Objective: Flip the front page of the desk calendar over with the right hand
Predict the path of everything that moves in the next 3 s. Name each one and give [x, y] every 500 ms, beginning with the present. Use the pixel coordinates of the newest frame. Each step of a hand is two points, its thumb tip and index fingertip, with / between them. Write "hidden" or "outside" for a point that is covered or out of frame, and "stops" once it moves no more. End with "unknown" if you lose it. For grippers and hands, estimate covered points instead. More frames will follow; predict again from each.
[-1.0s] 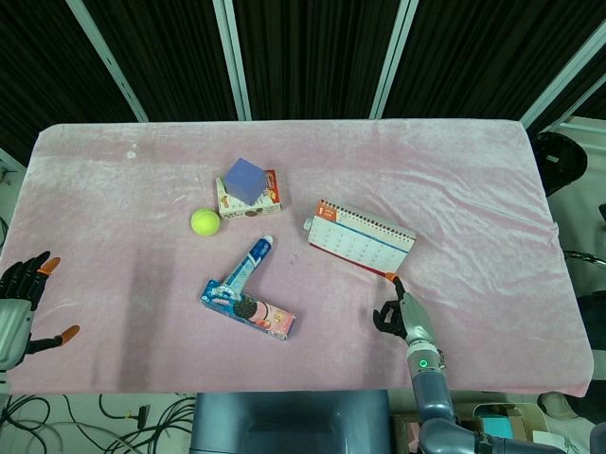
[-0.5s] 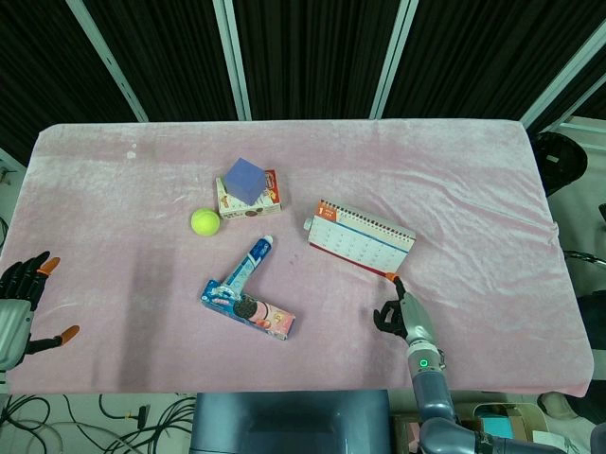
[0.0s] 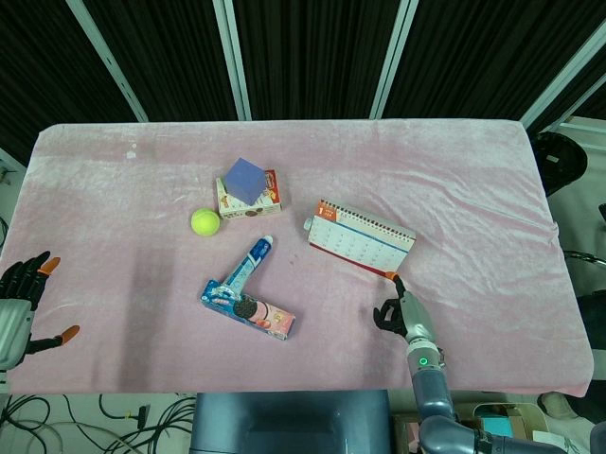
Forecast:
white spiral desk calendar: [361, 238] [357, 238] [351, 239] [372, 210] [370, 211] [363, 231] [364, 232]
right robot hand: [376, 309]/[387, 273] [370, 300]/[379, 268] [360, 291]/[371, 263] [369, 250]/[373, 209] [389, 248]/[403, 184] [409, 276]/[413, 209] [423, 270]/[432, 199]

